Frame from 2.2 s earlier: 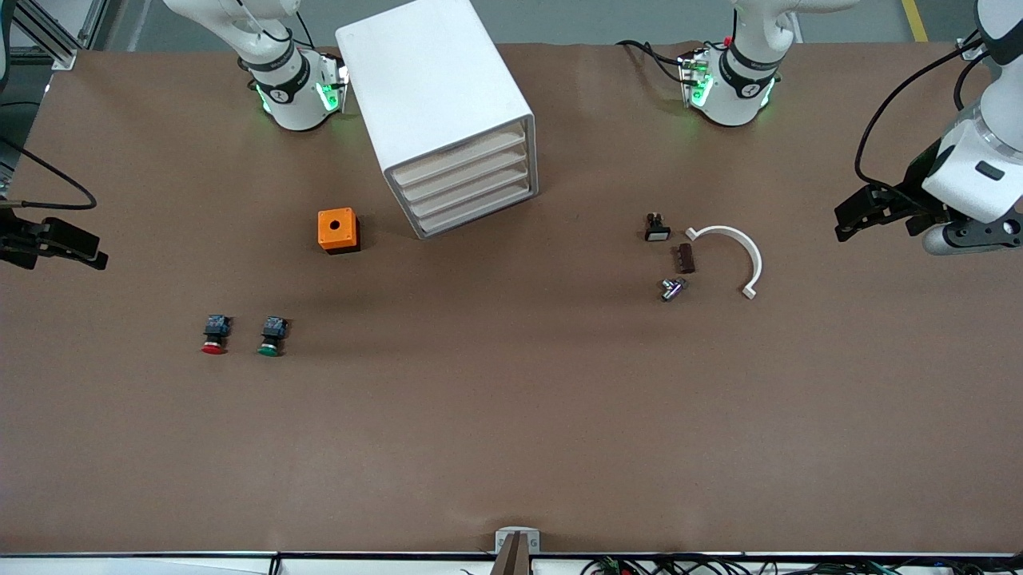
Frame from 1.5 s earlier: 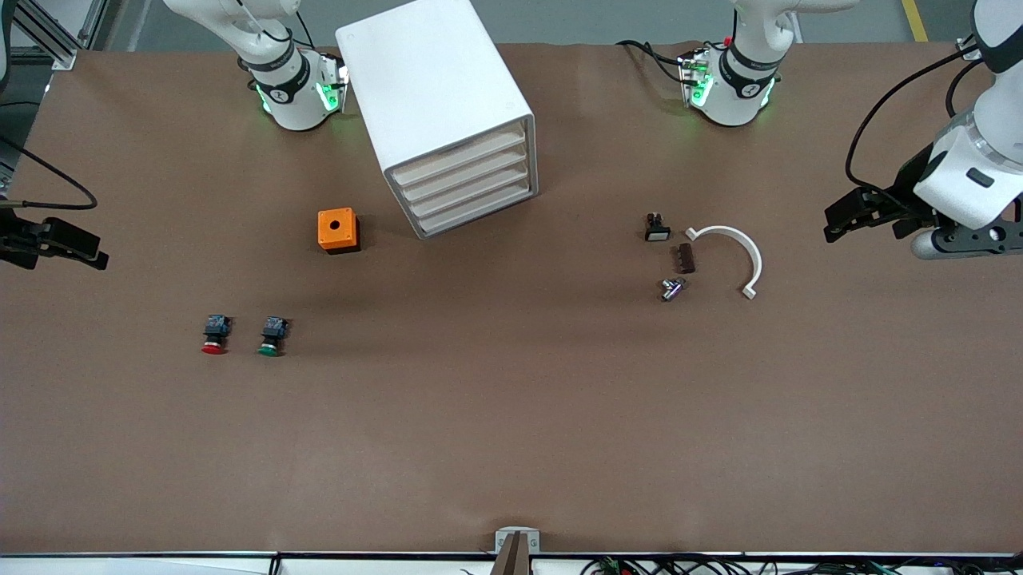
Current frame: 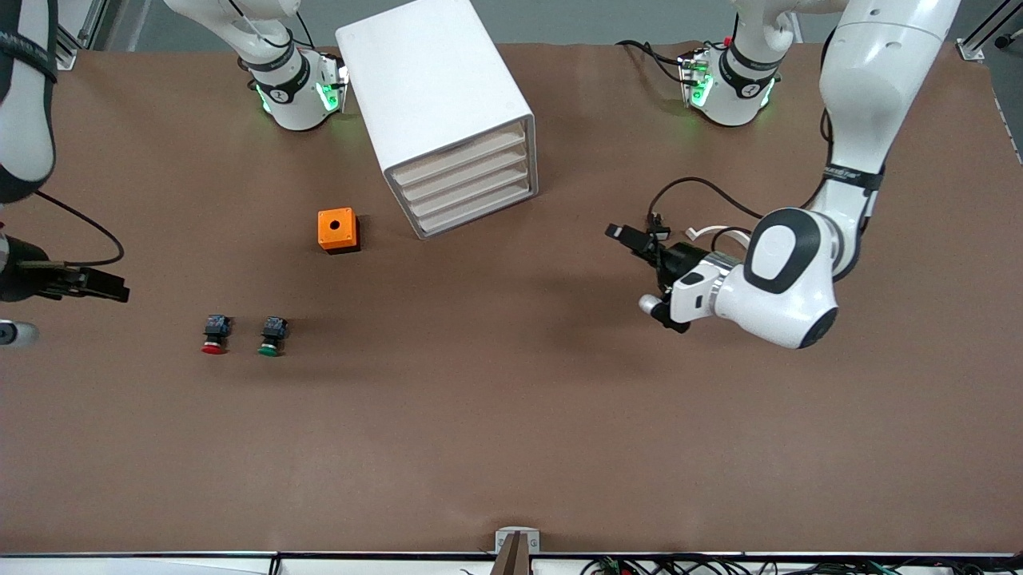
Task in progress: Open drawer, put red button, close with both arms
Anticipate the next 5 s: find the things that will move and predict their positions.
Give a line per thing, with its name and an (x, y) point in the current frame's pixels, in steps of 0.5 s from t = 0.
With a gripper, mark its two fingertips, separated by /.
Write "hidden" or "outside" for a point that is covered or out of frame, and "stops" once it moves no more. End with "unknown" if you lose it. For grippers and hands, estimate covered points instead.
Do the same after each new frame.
red push button: (216, 334) (216, 334) (216, 334) (216, 334) (216, 334) (216, 334) (214, 334) (213, 334) (210, 330) (209, 316) (226, 289)
white drawer: (441, 125) (441, 125) (441, 125) (441, 125) (441, 125) (441, 125) (441, 125) (441, 125) (443, 130) (452, 150) (470, 181)
robot's left gripper: (609, 231)/(633, 248) (543, 205)/(559, 224) (499, 187)/(511, 208) (487, 174)/(496, 193) (469, 164)/(477, 182) (463, 164)/(470, 178) (460, 165)/(464, 174) (460, 166)/(462, 172) (462, 172)/(463, 175) (469, 190)/(470, 193) (493, 227)/(495, 229)
robot's right gripper: (62, 294)/(123, 296) (116, 319)/(167, 322) (151, 325)/(196, 329) (175, 331)/(217, 335) (187, 328)/(227, 331) (190, 327)/(229, 330) (203, 328)/(223, 329) (205, 328)/(222, 329) (205, 324)/(222, 325) (200, 309)/(218, 312) (218, 280)/(238, 285)

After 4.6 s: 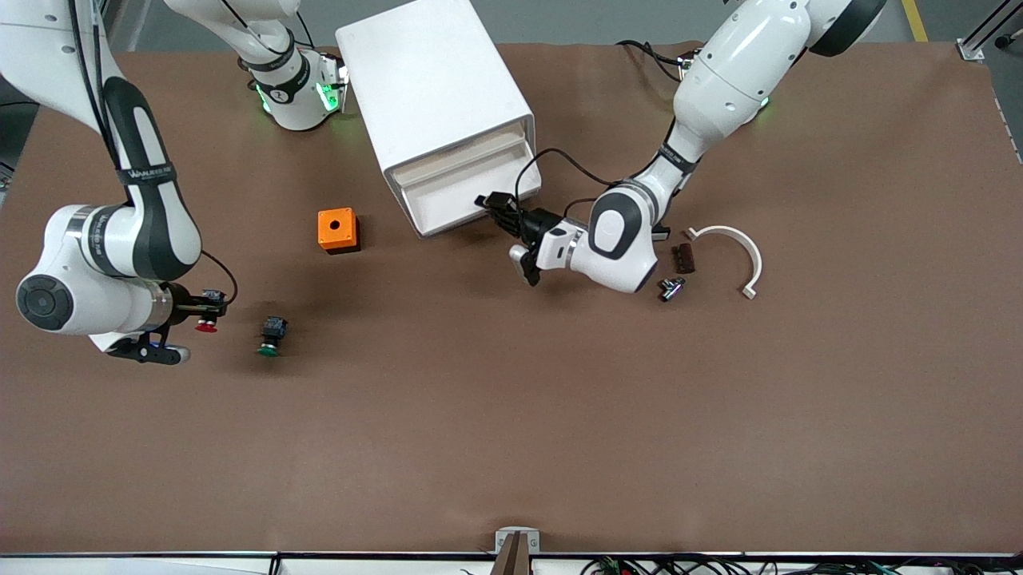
red push button: (209, 311) (233, 281) (298, 254) (364, 229) (427, 215) (463, 213) (477, 216) stops
white drawer: (456, 157) (475, 190) stops
robot's left gripper: (474, 200)/(475, 203) (497, 233)/(498, 235) (501, 240)/(506, 245) (539, 266)/(558, 280) (579, 290)/(608, 297) (615, 302)/(654, 308) (608, 320)/(653, 312) (593, 336)/(636, 320) (559, 326)/(600, 305) (529, 308)/(568, 288) (514, 300)/(553, 281)
robot's right gripper: (204, 303)/(223, 305) (226, 270)/(246, 276) (284, 242)/(303, 252) (370, 206)/(386, 221) (432, 200)/(444, 217) (475, 202)/(485, 218) (484, 201)/(494, 217) (485, 205)/(495, 221) (485, 206)/(495, 222) (483, 203)/(497, 225) (449, 181)/(476, 223)

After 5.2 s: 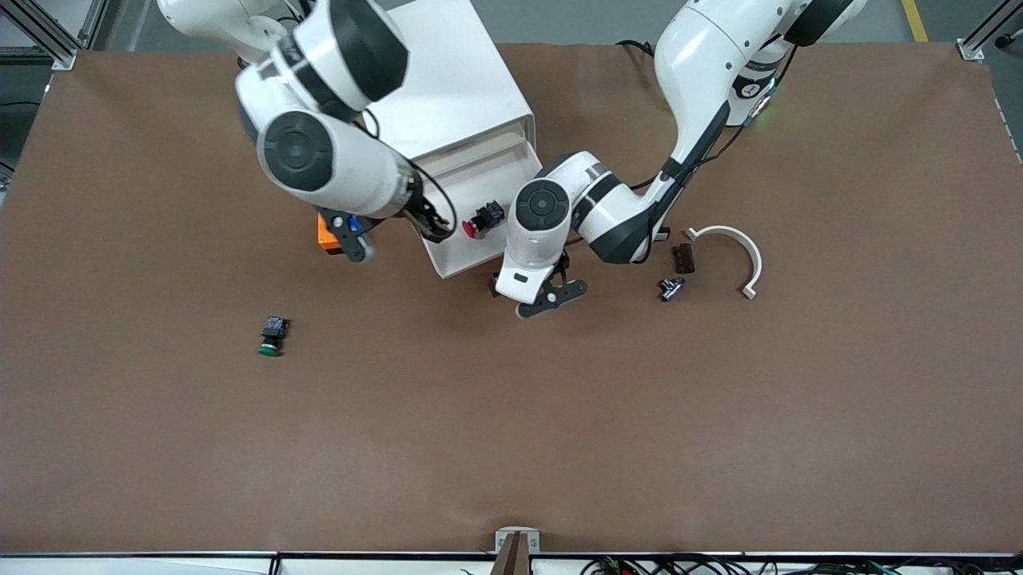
red push button: (483, 220) (478, 215) (466, 193) (457, 172) hidden hidden hidden hidden hidden hidden hidden
white drawer: (476, 196) (471, 190) (460, 167) (450, 145) (443, 128) stops
robot's left gripper: (504, 291)/(544, 275) (480, 267)/(522, 254) (464, 242)/(506, 231) (454, 218)/(495, 208) (445, 200)/(485, 189) (444, 198)/(484, 186) (480, 251)/(523, 239) (566, 294)/(615, 292) (674, 316)/(727, 323) (771, 318)/(831, 331) (853, 285)/(922, 291)
robot's right gripper: (410, 179)/(441, 223) (306, 189)/(352, 221) (205, 215)/(259, 233) (115, 247)/(173, 252) (72, 249)/(135, 253) (61, 249)/(124, 254) stops

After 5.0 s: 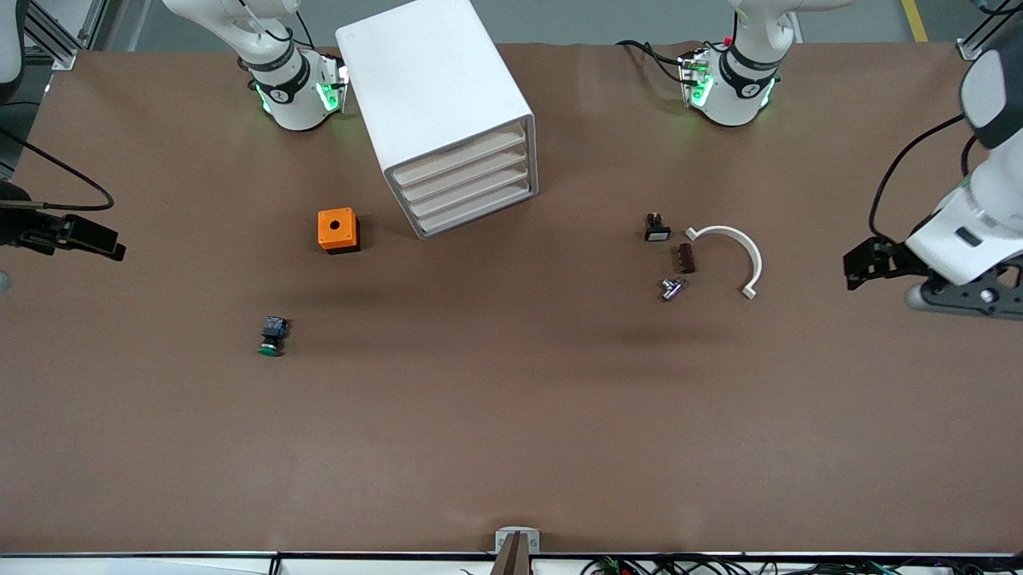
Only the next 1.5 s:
robot's left gripper: (852, 285)/(921, 292) (882, 240)/(956, 243) (869, 230)/(935, 230) (872, 216)/(939, 212)

